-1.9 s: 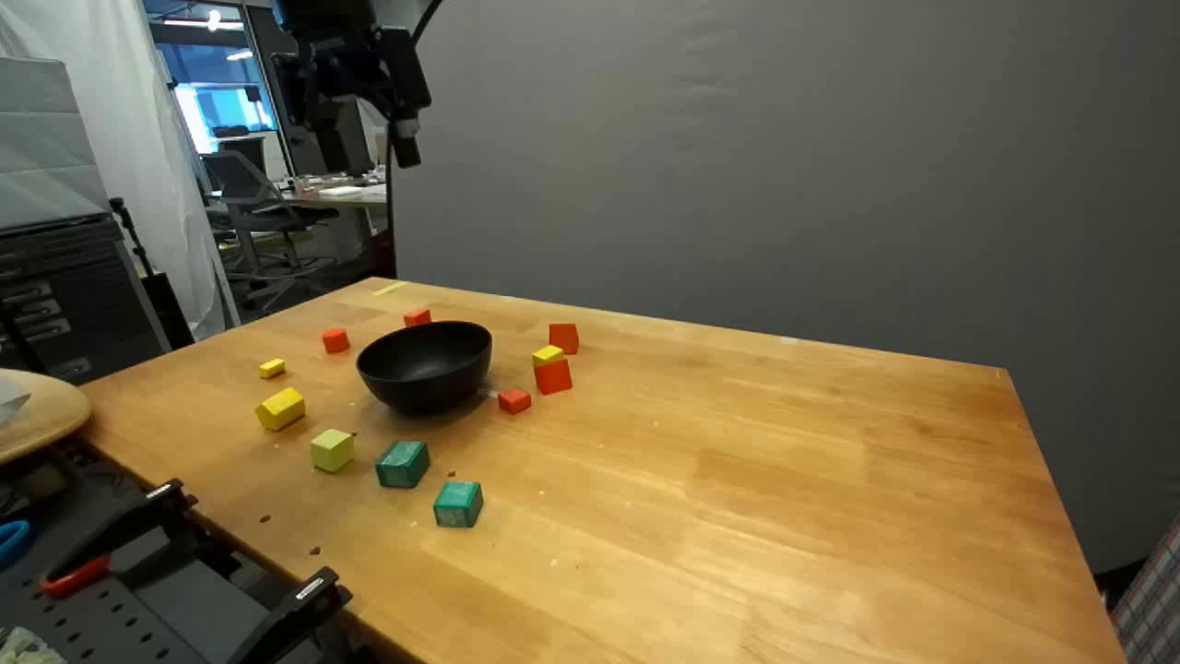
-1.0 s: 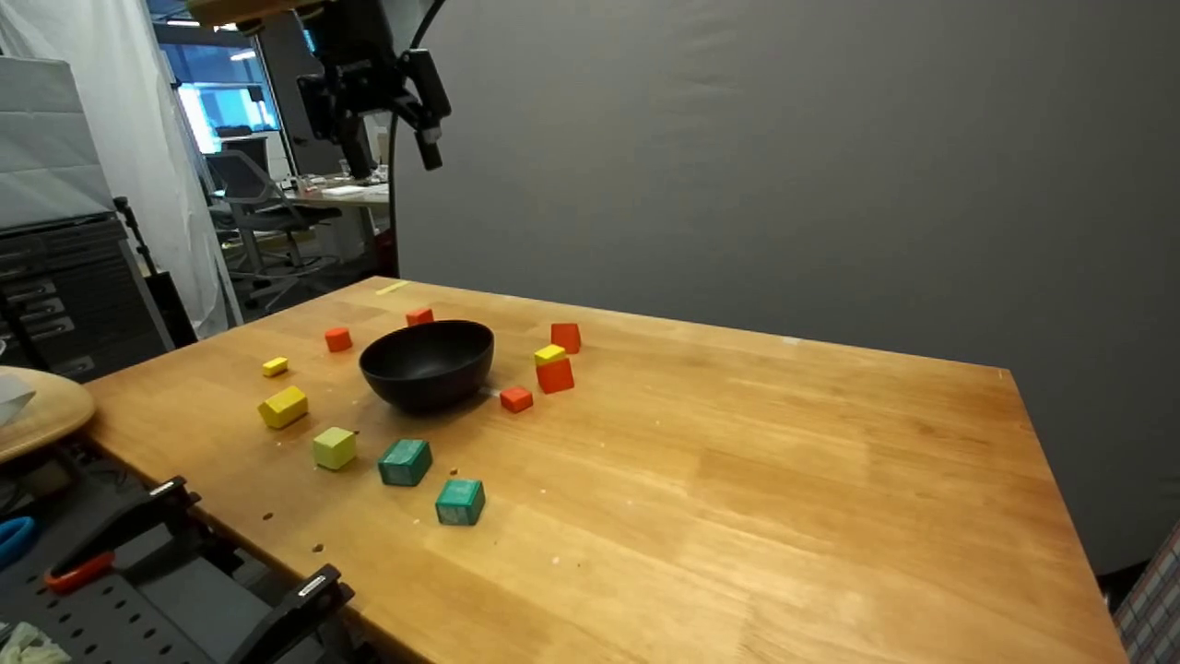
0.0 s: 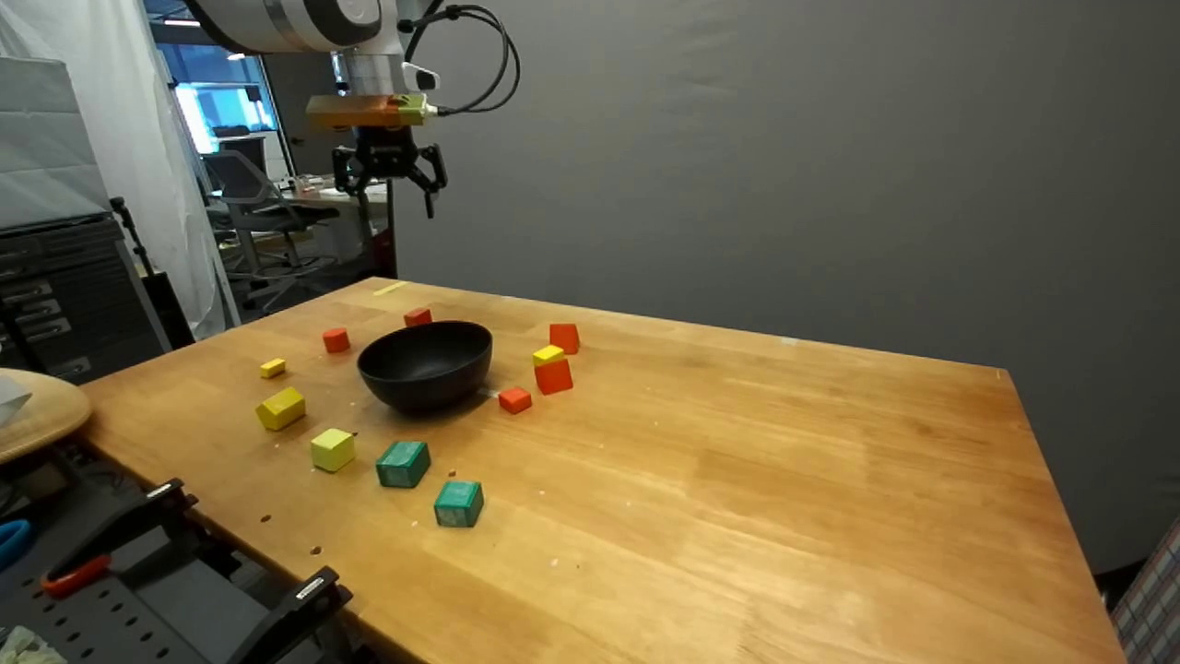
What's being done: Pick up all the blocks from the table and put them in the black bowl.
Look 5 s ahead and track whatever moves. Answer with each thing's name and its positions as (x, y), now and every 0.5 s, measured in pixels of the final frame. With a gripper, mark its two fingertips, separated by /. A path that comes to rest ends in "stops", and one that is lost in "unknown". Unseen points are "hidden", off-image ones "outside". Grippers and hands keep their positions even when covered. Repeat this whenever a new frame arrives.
red block: (417, 321) (417, 321) (416, 320) (418, 311) (436, 286) (445, 330) (436, 381) stops
gripper: (431, 217)/(372, 221) (419, 284)/(367, 282) (429, 322)/(396, 322) (428, 315)/(413, 316) (450, 282)/(435, 282) (470, 314)/(455, 312) (481, 278)/(442, 281) (517, 252)/(473, 268) (561, 272)/(515, 285) (584, 324)/(536, 329) (578, 346)/(551, 347)

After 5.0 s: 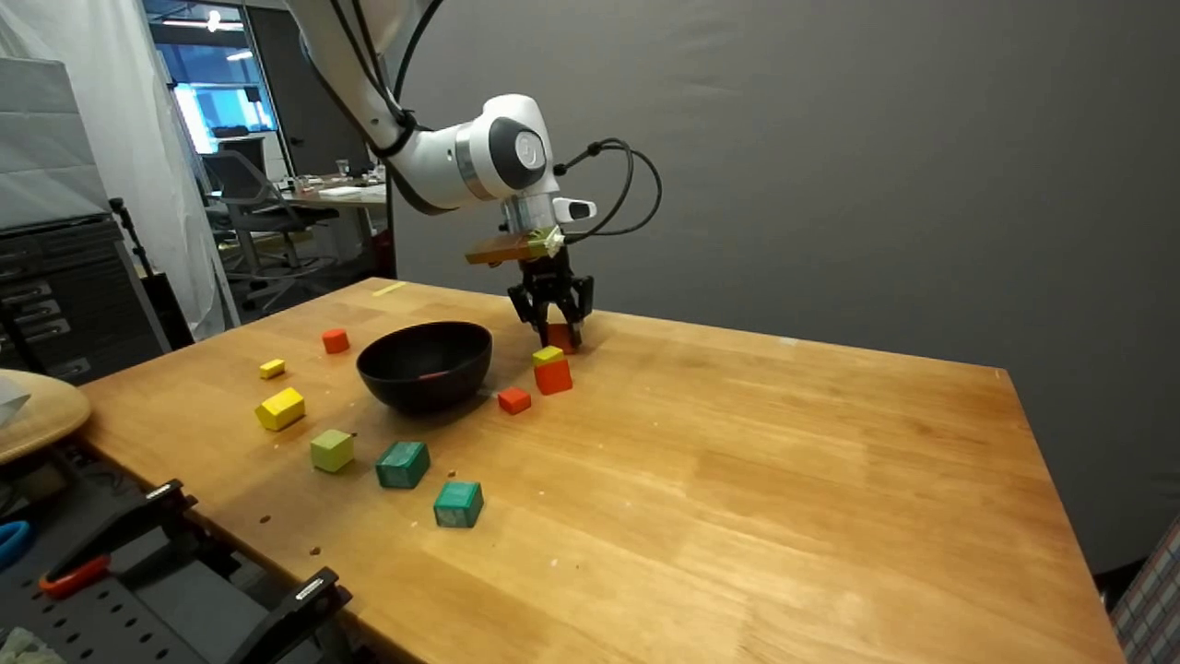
red cube: (560, 338) (542, 300) (443, 309) (412, 330) (430, 356) (439, 371) stops
red cylinder block: (336, 339) (336, 339) (336, 339) (336, 339) (336, 339) (336, 339) (336, 339) (343, 330) (358, 310) (388, 284) (439, 295)
gripper: (578, 346)/(551, 347) (561, 309)/(537, 312) (462, 292)/(440, 294) (411, 338)/(390, 332) (393, 300)/(355, 297) (369, 293)/(328, 291) (363, 337)/(321, 335) (342, 349)/(309, 347) (354, 345)/(335, 344) (395, 290)/(378, 290) (459, 308)/(445, 307)

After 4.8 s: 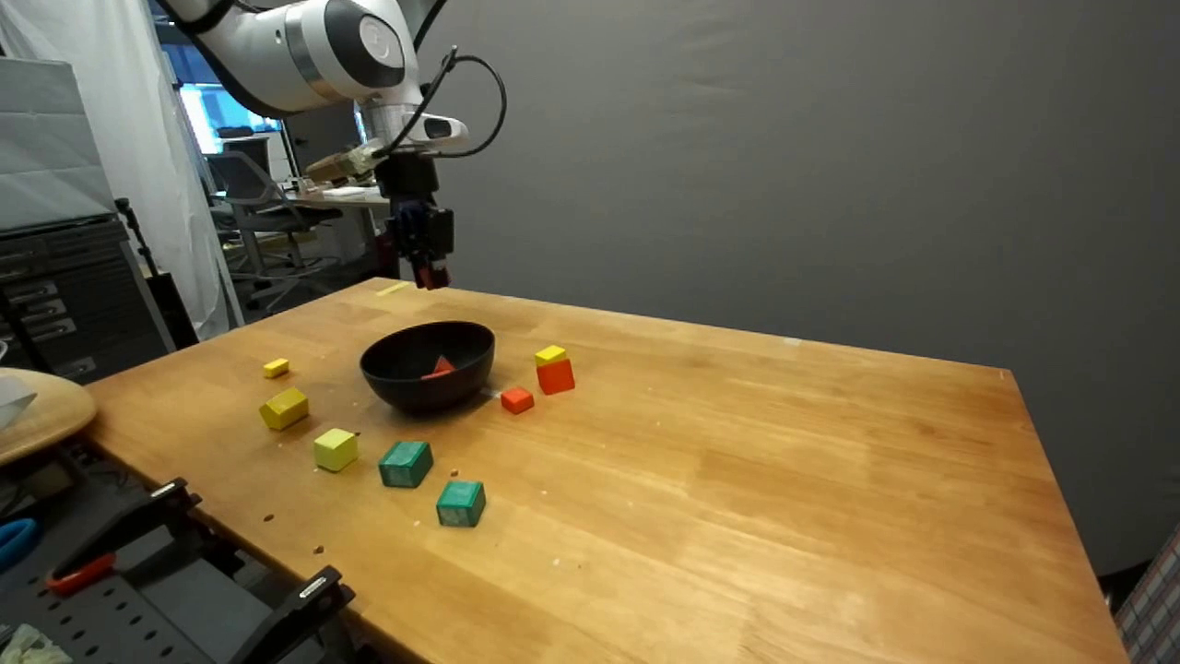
red cylinder block: (430, 277) (452, 322) (454, 349) (454, 373) stops
large yellow block: (280, 408) (280, 408) (280, 408) (280, 408) (280, 408) (280, 408) (280, 408) (282, 406) (308, 328) (348, 342) (389, 370)
gripper: (439, 287)/(425, 287) (460, 331)/(446, 329) (452, 298)/(424, 295) (371, 336)/(330, 340) (307, 373)/(253, 384) (309, 401)/(259, 398) (311, 410)/(269, 407) (300, 418)/(278, 415) (319, 341)/(307, 337) (400, 317)/(397, 315) (388, 326)/(383, 328)

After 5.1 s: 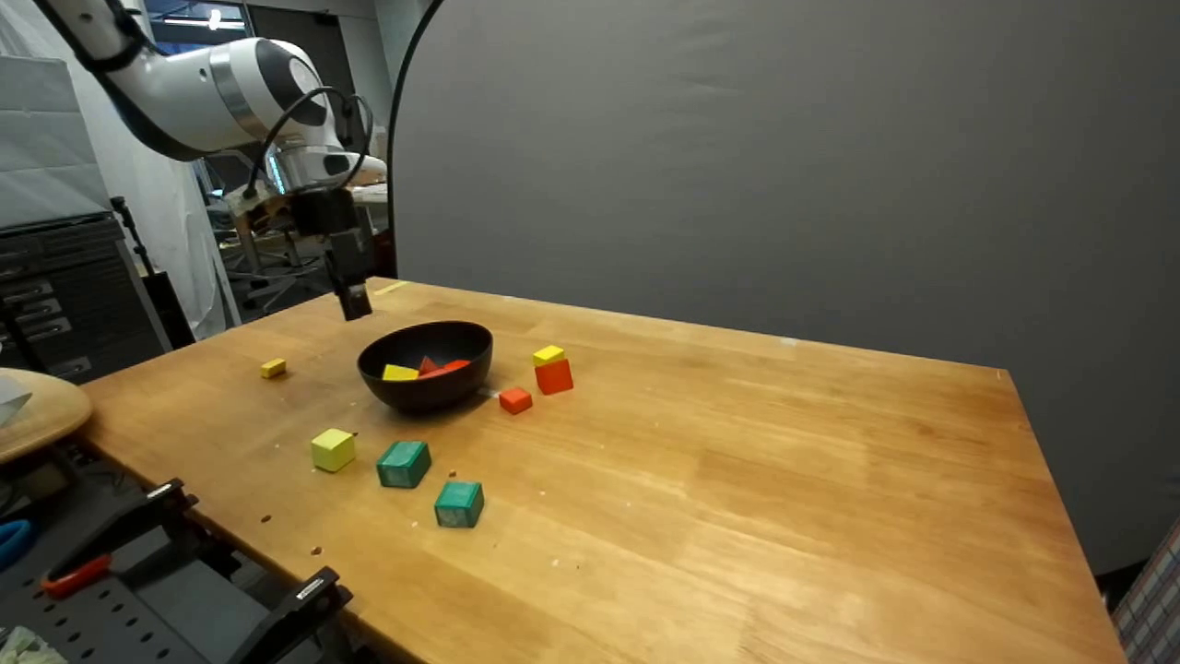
small yellow block: (273, 367) (273, 367) (273, 367) (273, 367) (273, 367) (273, 367) (273, 367) (267, 367) (324, 328) (398, 339) (441, 359)
gripper: (367, 316)/(358, 320) (333, 283)/(305, 293) (344, 294)/(303, 296) (316, 332)/(265, 326) (249, 347)/(190, 333) (252, 348)/(195, 338) (292, 376)/(243, 372) (276, 373)/(257, 372) (326, 337)/(315, 337) (431, 288)/(421, 289) (423, 320)/(400, 320)

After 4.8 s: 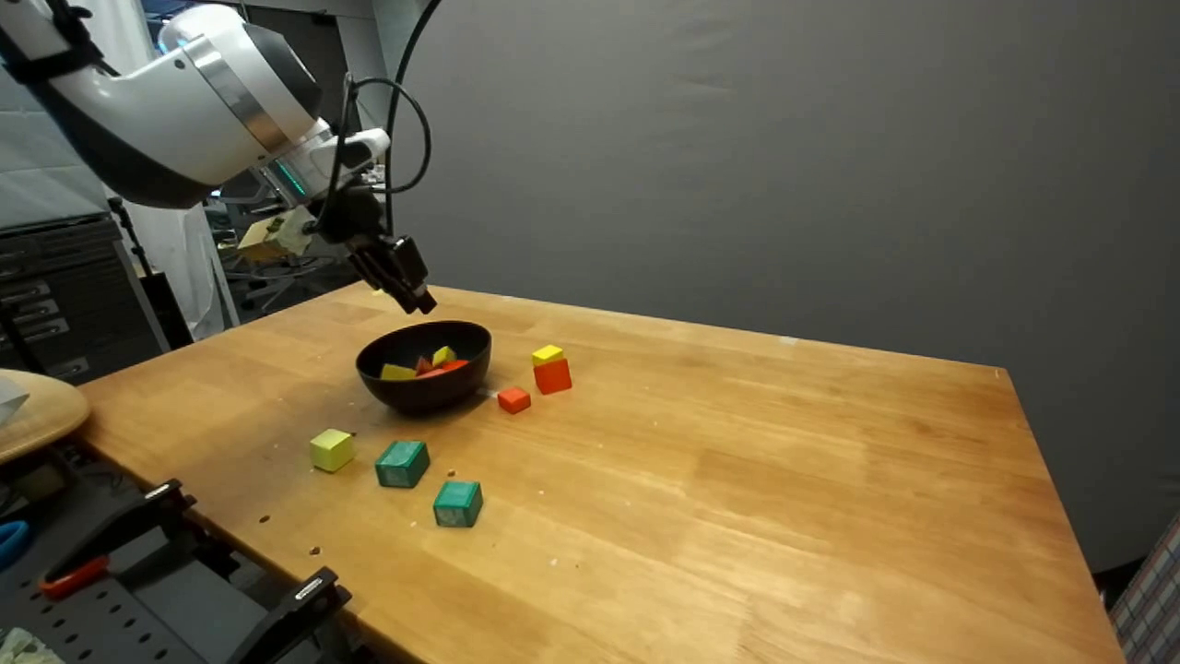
gripper: (431, 308)/(416, 309) (397, 327)/(365, 321) (450, 285)/(425, 282) (538, 273)/(510, 262) (576, 277)/(548, 270) (564, 326)/(548, 320) (535, 375)/(524, 355) (545, 382)/(538, 368) (546, 374)/(545, 372) (539, 357)/(538, 354) (539, 364)/(536, 356)

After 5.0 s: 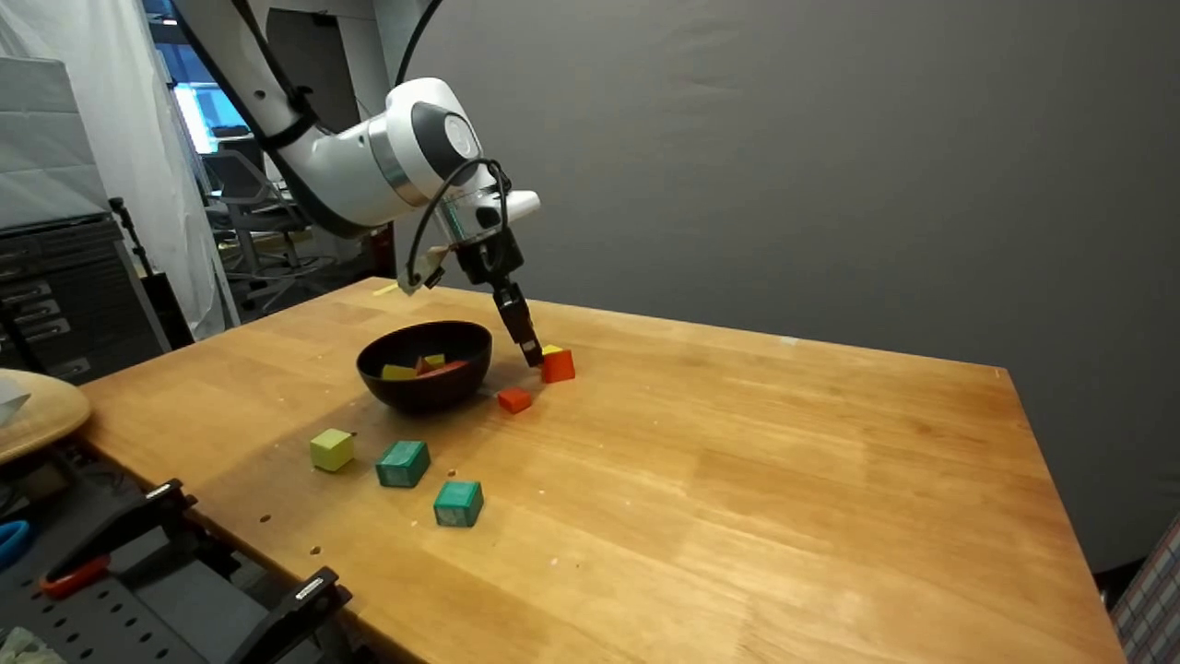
red cube: (557, 365) (557, 365) (557, 365) (557, 365) (544, 343) (527, 314) (511, 286) (461, 346) (451, 354) stops
gripper: (539, 364)/(536, 356) (535, 359)/(522, 345) (560, 362)/(537, 335) (558, 375)/(541, 347) (563, 381)/(557, 367) (565, 372)/(562, 360) (512, 297)/(509, 288) (461, 321)/(458, 309) (510, 316)/(504, 292) (549, 347)/(543, 321) (557, 363)/(552, 347)

